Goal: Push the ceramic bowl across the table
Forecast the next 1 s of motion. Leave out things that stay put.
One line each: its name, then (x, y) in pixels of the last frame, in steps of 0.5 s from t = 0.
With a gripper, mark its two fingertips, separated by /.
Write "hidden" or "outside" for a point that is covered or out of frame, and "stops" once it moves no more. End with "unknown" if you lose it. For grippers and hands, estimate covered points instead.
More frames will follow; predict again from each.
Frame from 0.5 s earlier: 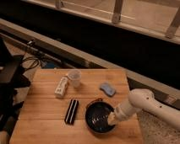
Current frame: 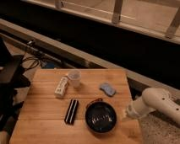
black ceramic bowl: (101, 118) (101, 118) (94, 118)
robot's right gripper: (121, 119)/(122, 119) (126, 122)/(127, 122) (115, 122)/(116, 122)

